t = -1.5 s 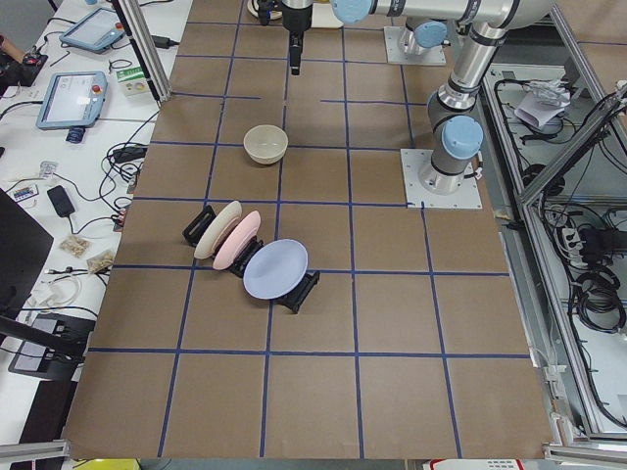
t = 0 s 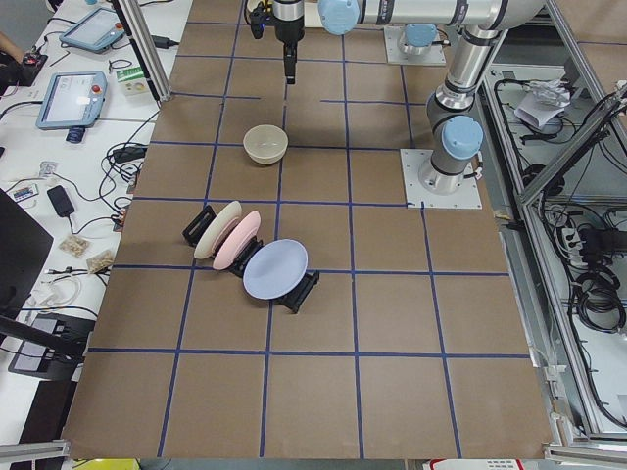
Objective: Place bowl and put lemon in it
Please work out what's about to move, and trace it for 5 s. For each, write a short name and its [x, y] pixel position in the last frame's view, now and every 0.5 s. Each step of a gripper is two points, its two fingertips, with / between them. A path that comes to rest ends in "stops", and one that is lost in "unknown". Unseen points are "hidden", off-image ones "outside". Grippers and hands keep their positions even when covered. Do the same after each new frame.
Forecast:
cream bowl: [265, 144] [265, 144] [265, 144] [265, 144] [265, 144] [265, 144] [266, 135] [267, 124] [277, 99] [282, 88] [282, 89]
right gripper: [290, 84]/[290, 77] [281, 112]/[280, 104] [272, 140]/[270, 131] [265, 161]/[263, 152] [264, 162]/[263, 155] [263, 162]/[263, 158] [263, 154]/[263, 150] [264, 142]/[264, 138] [270, 113]/[271, 109] [272, 98]/[274, 95] [272, 101]/[275, 97]

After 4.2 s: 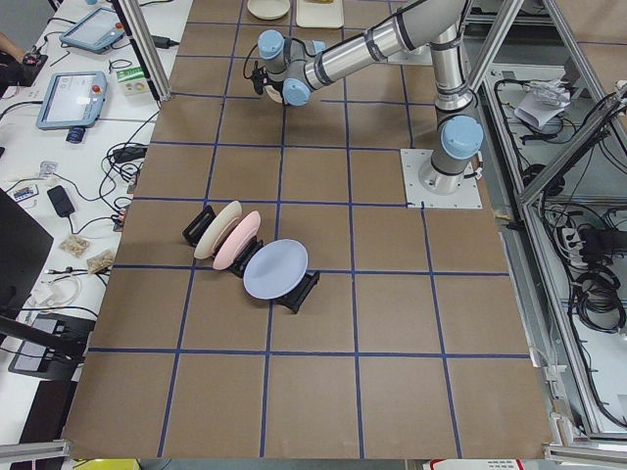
yellow lemon: hidden [278, 3] hidden hidden hidden [281, 88] stops
right gripper: [272, 97]/[274, 94] [272, 100]/[274, 97] [272, 101]/[275, 96] [272, 103]/[275, 96] [278, 94]/[280, 87] [284, 85]/[285, 78] [289, 79]/[289, 72] [291, 77]/[291, 70] stops
left gripper: outside outside outside outside outside [282, 95]/[282, 85] [282, 96]/[282, 85] [282, 95]/[282, 84] [281, 83]/[281, 72] outside outside

